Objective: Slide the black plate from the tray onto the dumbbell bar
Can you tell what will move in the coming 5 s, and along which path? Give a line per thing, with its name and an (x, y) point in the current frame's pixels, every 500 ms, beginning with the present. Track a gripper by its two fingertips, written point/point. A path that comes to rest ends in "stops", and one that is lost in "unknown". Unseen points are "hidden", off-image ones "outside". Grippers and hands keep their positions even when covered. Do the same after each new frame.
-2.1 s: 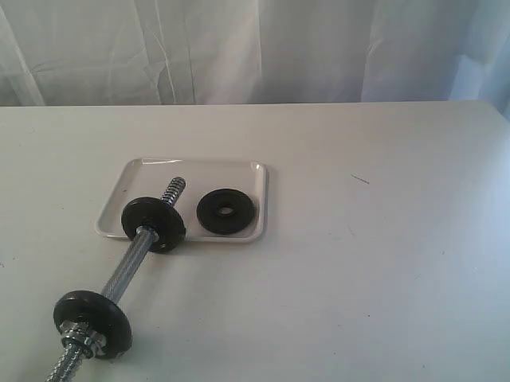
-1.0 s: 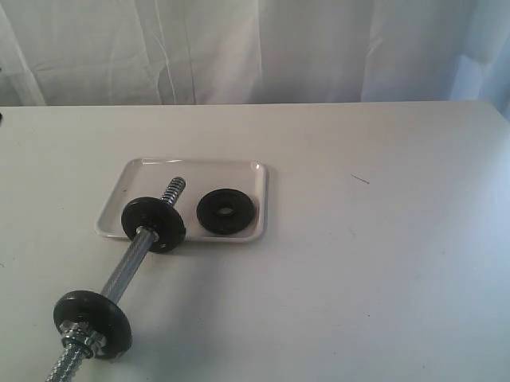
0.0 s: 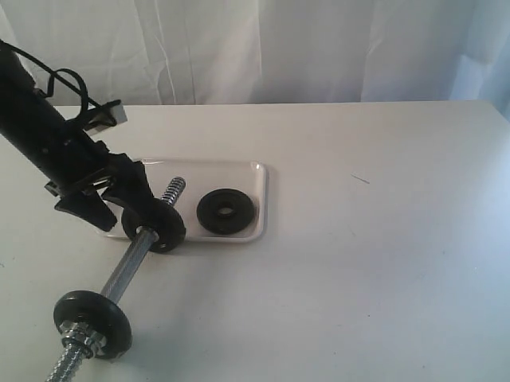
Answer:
chrome dumbbell bar with plates: (120, 279) (120, 279) (120, 279) (120, 279) (120, 279) (121, 279) (127, 280) (137, 281) (139, 269) (125, 256) (106, 262)
robot's left gripper: (107, 231)/(159, 221) (106, 255)/(160, 244) (124, 256)/(177, 247) (129, 256)/(181, 248) (132, 278)/(186, 267) (145, 275)/(199, 264) (148, 283)/(201, 270) (164, 280)/(183, 277) (164, 268)/(180, 270) (152, 243)/(167, 249) (137, 254)/(151, 262)

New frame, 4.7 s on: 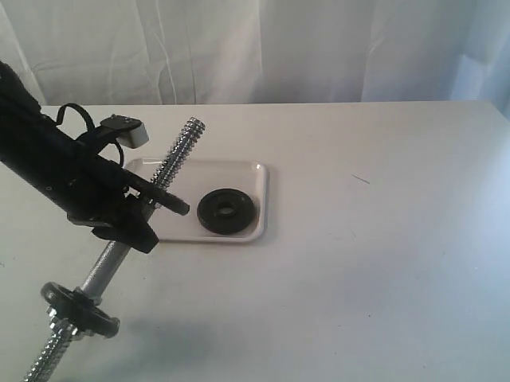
chrome dumbbell bar with plates: (116, 253) (100, 268) (82, 255) (71, 253) (59, 254) (49, 254) stops
robot's left gripper: (143, 238)/(157, 246) (128, 252)/(143, 260) (102, 237)/(120, 246) (90, 235)/(108, 245) (81, 235)/(100, 245) (71, 235)/(91, 246) (72, 232)/(92, 243) stops
robot's right gripper: outside outside (393, 73)/(397, 73) (292, 91)/(345, 98) (237, 163)/(285, 156) (233, 154)/(283, 154) (225, 152)/(288, 157) (206, 156)/(268, 146) (189, 195)/(238, 169) (188, 216)/(234, 187) (196, 222)/(241, 191)

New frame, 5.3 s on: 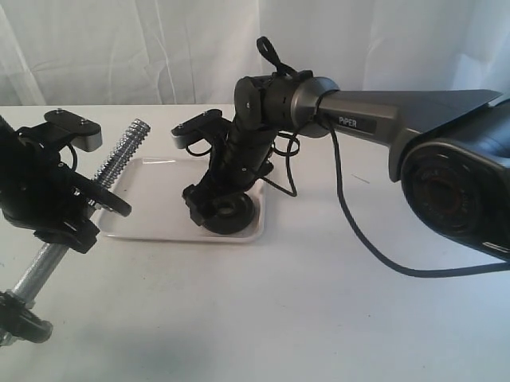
black weight plate: (226, 211) (226, 211) (226, 211) (226, 214) (228, 202) (229, 166) (227, 117) (209, 109) (186, 114) (179, 122) (173, 129)
chrome dumbbell bar with plates: (52, 254) (52, 254) (52, 254) (52, 254) (52, 254) (52, 254) (64, 253) (70, 252) (73, 252) stops
white rectangular tray: (187, 200) (187, 200) (187, 200) (188, 201) (189, 205) (192, 209) stops
robot's left gripper: (72, 232)/(93, 242) (72, 232)/(93, 242) (72, 232)/(93, 242) (72, 232)/(93, 242) (72, 232)/(93, 242) (73, 232)/(93, 242) (85, 232)/(104, 242) (97, 230)/(114, 241) (98, 232)/(114, 244) (104, 232)/(120, 244) (104, 231)/(120, 243)
robot's right gripper: (197, 221)/(241, 190) (202, 234)/(244, 197) (206, 233)/(248, 199) (207, 236)/(248, 206) (217, 241)/(262, 211) (203, 190)/(255, 188) (203, 95)/(239, 132) (185, 73)/(228, 110) (157, 89)/(206, 125) (147, 95)/(196, 130) (133, 105)/(184, 139)

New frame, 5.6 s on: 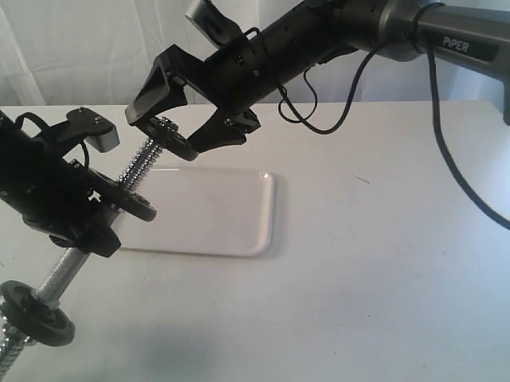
black weight plate: (167, 138) (164, 143) (161, 146) (157, 147) (140, 168) (136, 199) (152, 225) (168, 251) (182, 266) (197, 282) (206, 286)
chrome dumbbell bar with plates: (76, 255) (77, 254) (78, 253) (77, 254) (76, 255) (83, 259) (97, 263) (111, 268) (123, 274) (135, 280) (141, 280)
robot's left gripper: (103, 234)/(118, 246) (104, 234)/(119, 246) (104, 233)/(119, 246) (104, 233)/(119, 246) (101, 237)/(115, 250) (97, 234)/(113, 246) (98, 241)/(103, 262) (138, 258)/(132, 284) (152, 267)/(146, 292) (164, 278)/(157, 304) (172, 276)/(167, 301)
robot's right gripper: (129, 120)/(183, 149) (126, 127)/(182, 154) (125, 128)/(181, 154) (124, 128)/(181, 154) (116, 115)/(172, 146) (169, 147)/(214, 158) (281, 144)/(281, 144) (300, 139)/(300, 139) (302, 140)/(302, 140) stops

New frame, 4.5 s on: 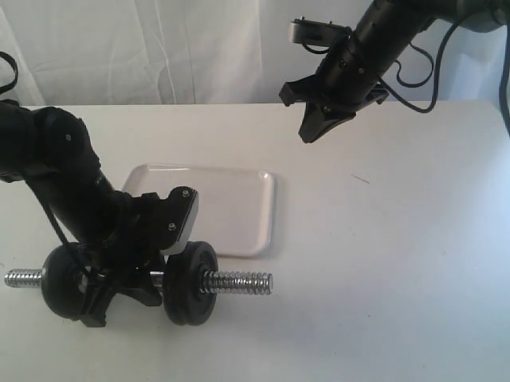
black weight plate: (198, 283) (206, 286) (208, 283) (209, 281) (214, 280) (220, 280) (226, 283) (228, 285) stops
chrome dumbbell bar with plates: (135, 281) (141, 280) (141, 279) (142, 277) (145, 276) (148, 276) (150, 277) stops
robot's left gripper: (165, 277)/(157, 303) (172, 276)/(167, 301) (173, 274)/(168, 299) (176, 272)/(171, 297) (176, 272)/(172, 297) (192, 248)/(190, 283) (191, 262)/(189, 298) (179, 266)/(177, 311) (174, 275)/(172, 320) (169, 249)/(166, 295) (131, 202)/(133, 204)
robot's right gripper: (304, 140)/(304, 140) (306, 141)/(306, 141) (306, 141)/(306, 141) (306, 141)/(306, 141) (306, 141)/(306, 141) (306, 141)/(306, 141) (306, 141)/(306, 141) (306, 141)/(306, 141) (306, 141)/(306, 141) (306, 141)/(306, 141) (330, 107)/(330, 106)

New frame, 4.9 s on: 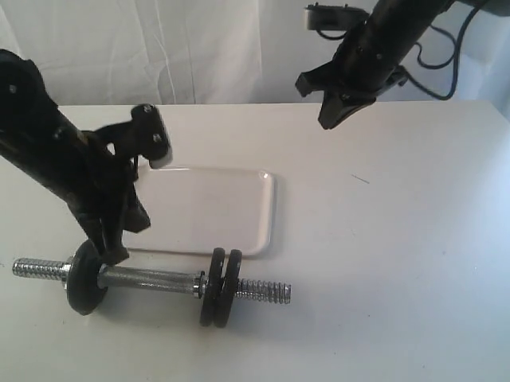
robot's left gripper: (142, 223)/(144, 226) (83, 107)/(86, 108) (32, 135)/(35, 136) (30, 157)/(34, 158) outside outside outside stops
robot's right gripper: (323, 125)/(323, 125) (376, 32)/(376, 32) (431, 184)/(431, 184) (436, 251)/(436, 251) (436, 251)/(436, 251) (436, 250)/(436, 250) (436, 250)/(436, 250) (436, 249)/(436, 249) (479, 249)/(479, 249) outside outside

